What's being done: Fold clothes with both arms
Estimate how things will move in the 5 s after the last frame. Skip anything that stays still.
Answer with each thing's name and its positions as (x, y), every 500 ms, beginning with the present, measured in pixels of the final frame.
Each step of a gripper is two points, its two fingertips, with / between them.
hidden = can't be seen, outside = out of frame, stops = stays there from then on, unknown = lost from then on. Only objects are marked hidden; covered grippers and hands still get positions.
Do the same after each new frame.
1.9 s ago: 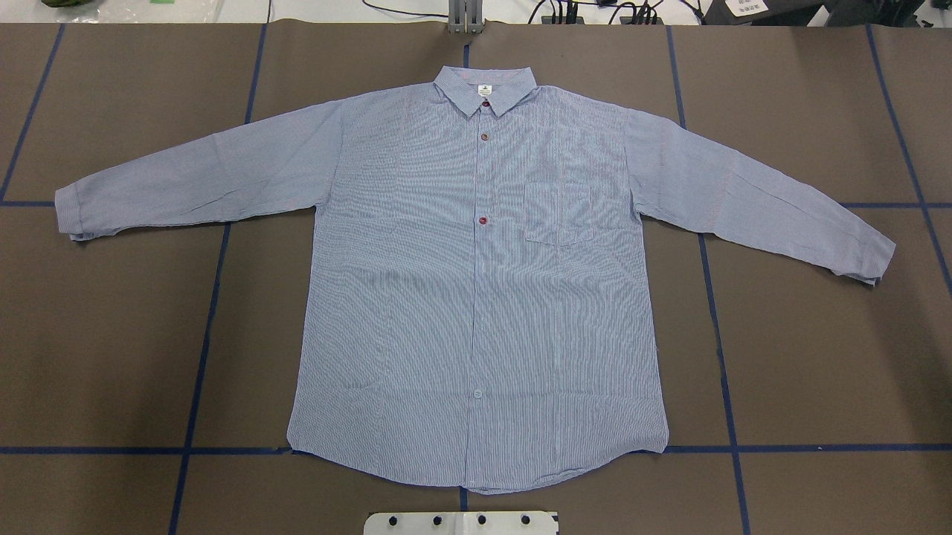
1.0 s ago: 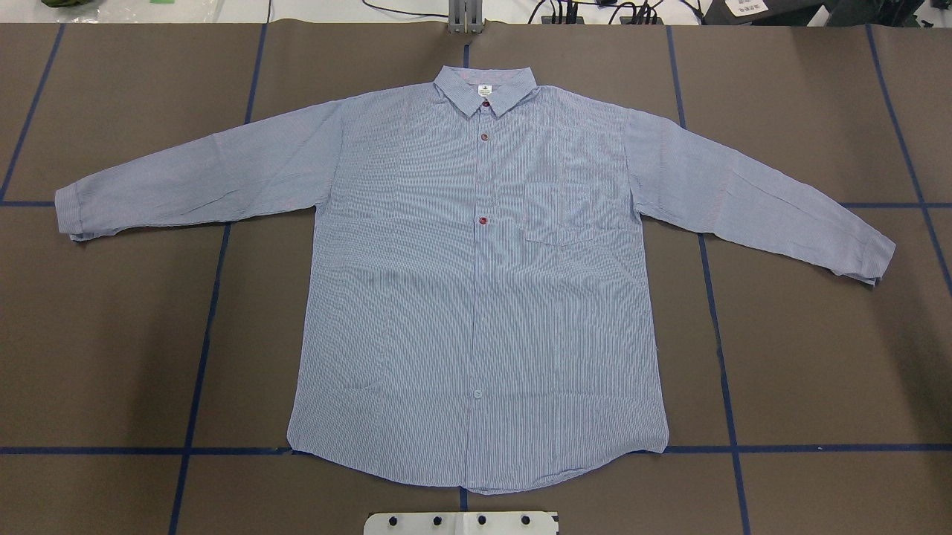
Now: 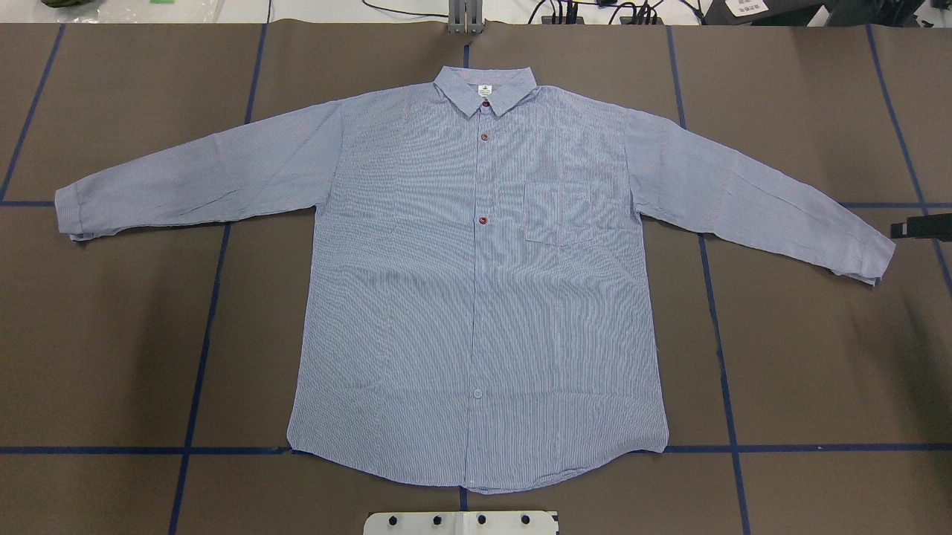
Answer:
light blue striped shirt: (478, 262) (478, 262) (478, 262) (478, 262) (478, 262) (478, 262) (470, 260) (458, 262) (447, 264) stops
robot's right gripper: (893, 231)/(941, 234) (869, 254)/(916, 261) (858, 274)/(903, 280) (854, 273)/(887, 278) (863, 273)/(872, 274) (869, 265)/(869, 265) (827, 205)/(827, 205) (662, 145)/(662, 145) (501, 126)/(501, 126) (403, 148)/(403, 148) (372, 172)/(377, 172)

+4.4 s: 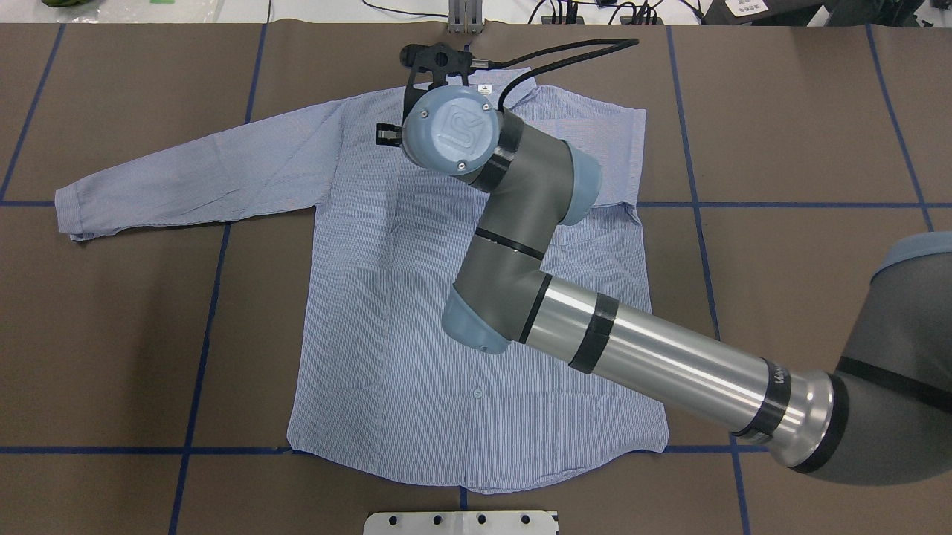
robot's left gripper: outside outside outside outside outside (15, 200)/(57, 199) (41, 219)/(81, 217) (60, 230)/(94, 228) (82, 229)/(86, 229) (105, 203)/(106, 203) (174, 127)/(175, 127)
robot's right gripper: (418, 141)/(418, 141) (375, 168)/(376, 168) (373, 161)/(412, 162) (487, 99)/(546, 96) (660, 69)/(719, 60) (710, 88)/(767, 77) stops

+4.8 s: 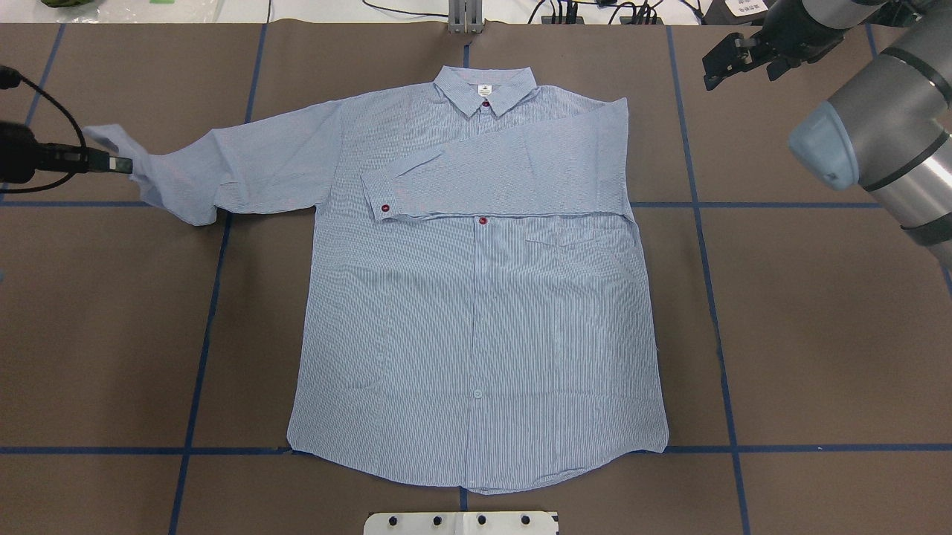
light blue striped shirt: (448, 266) (460, 272) (472, 278) (476, 282) stops
robot's left gripper: (134, 163)/(135, 163) (258, 103)/(258, 103) (398, 126)/(399, 126) (490, 132)/(491, 132) (520, 160)/(522, 159) (490, 179)/(539, 172) (377, 186)/(428, 191) (278, 227)/(328, 236) (267, 341)/(320, 341) (271, 402)/(325, 400) (271, 414)/(322, 413)
robot's right gripper: (708, 84)/(766, 75) (708, 83)/(766, 74) (707, 82)/(765, 75) (706, 84)/(764, 76) (701, 90)/(759, 82) (687, 101)/(745, 95) (619, 159)/(679, 160) (595, 294)/(658, 299) (612, 367)/(674, 371) (626, 375)/(685, 379) (625, 376)/(685, 379)

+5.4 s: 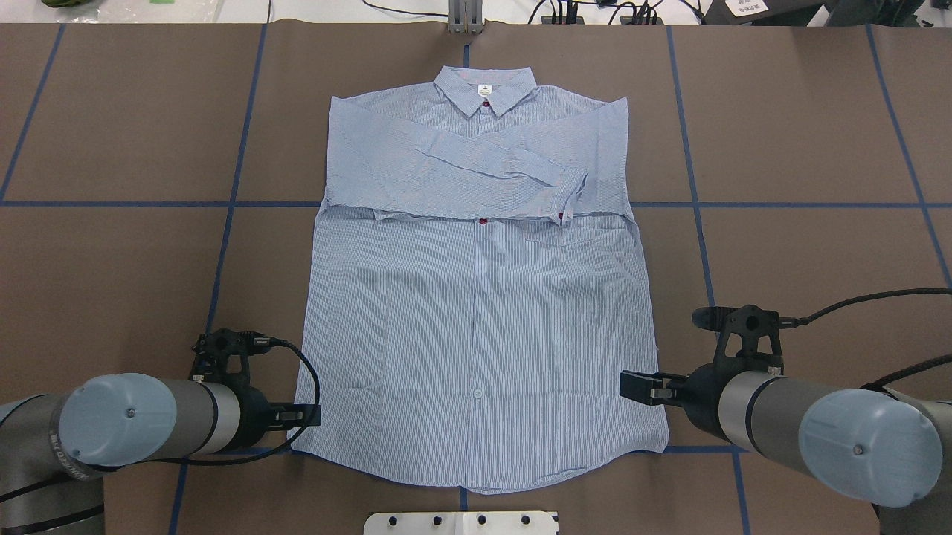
robot's left gripper: (273, 415)/(317, 415) (280, 428)/(317, 429) (283, 434)/(318, 435) (286, 436)/(318, 436) (290, 437)/(320, 438) (292, 439)/(321, 439) (308, 440)/(310, 440) (312, 439)/(313, 439) (319, 437)/(320, 437) stops
robot's right gripper: (625, 378)/(685, 380) (623, 381)/(683, 383) (623, 382)/(683, 384) (623, 382)/(682, 384) (622, 383)/(682, 385) (622, 385)/(681, 387) (621, 386)/(681, 387) (628, 396)/(687, 398) (633, 424)/(687, 427) (633, 440)/(676, 441) (638, 440)/(668, 440)

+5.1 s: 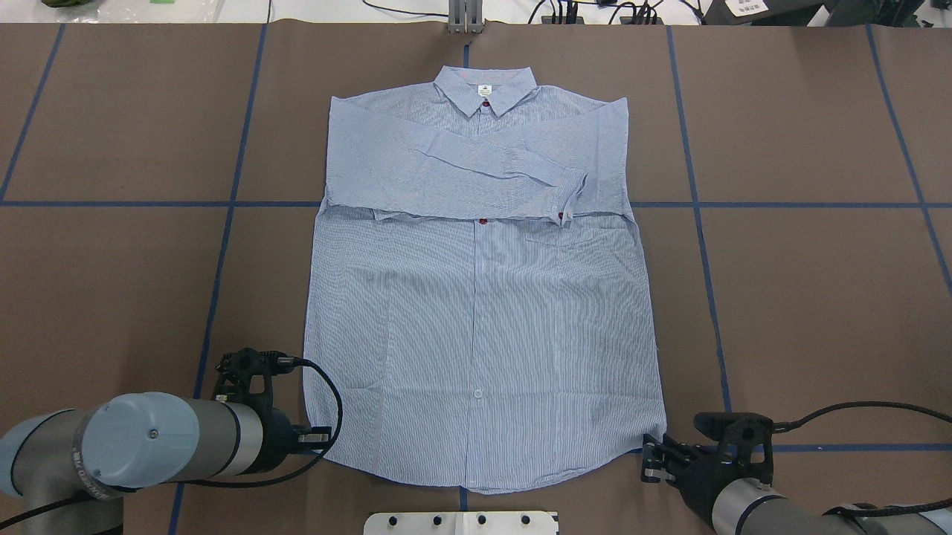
light blue striped shirt: (479, 285) (479, 285) (477, 302) (464, 338) (456, 315) (452, 269) (448, 245) (450, 237) stops
robot's left gripper: (319, 437)/(320, 437) (320, 437)/(321, 437) (314, 453)/(315, 453) (269, 500)/(269, 500) (293, 389)/(293, 389) (287, 255)/(288, 255) (291, 181)/(292, 181) (294, 172)/(295, 172) (292, 165)/(293, 165) (295, 169)/(296, 169) (286, 164)/(287, 164)
robot's right gripper: (642, 439)/(663, 439) (652, 431)/(653, 431) (653, 441)/(654, 441) (673, 459)/(674, 459) (652, 368)/(653, 368) (585, 229)/(586, 229) (584, 140)/(585, 141) (591, 120)/(592, 120) (604, 120)/(605, 120) (598, 143)/(599, 143) (600, 145)/(601, 145)

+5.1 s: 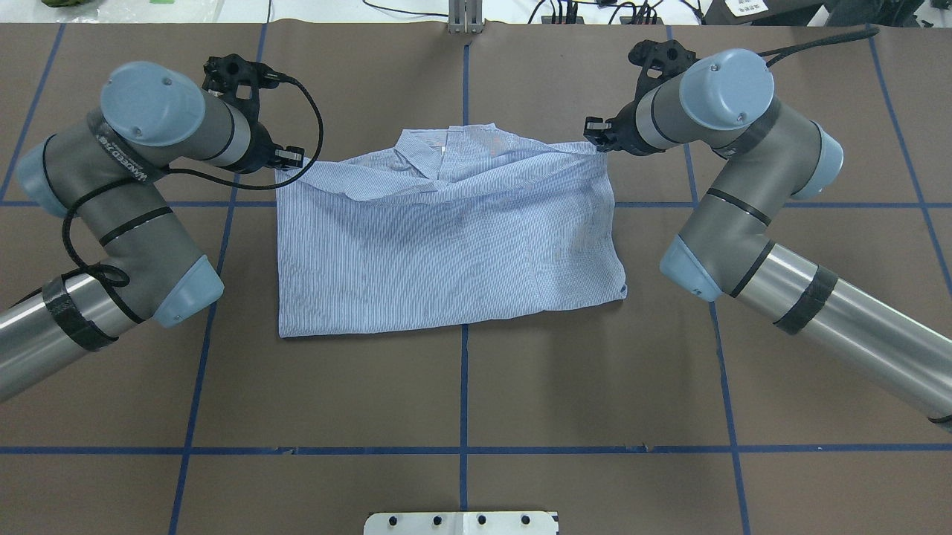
light blue striped shirt: (449, 235) (449, 235) (449, 235) (449, 235) (449, 235) (449, 235) (449, 235) (449, 235) (450, 234) (424, 222) (402, 205)
robot's left gripper: (285, 163)/(286, 163) (283, 163)/(286, 163) (259, 152)/(299, 159) (270, 218)/(321, 220) (281, 287)/(332, 287) (273, 306)/(324, 307) (281, 320)/(323, 320) (294, 322)/(314, 322) (297, 305)/(298, 305) (242, 226)/(243, 226) (239, 143)/(239, 143)
robot's right gripper: (600, 145)/(601, 145) (604, 144)/(604, 144) (599, 127)/(631, 135) (608, 127)/(658, 135) (610, 127)/(660, 135) (609, 131)/(659, 139) (608, 132)/(658, 140) stops

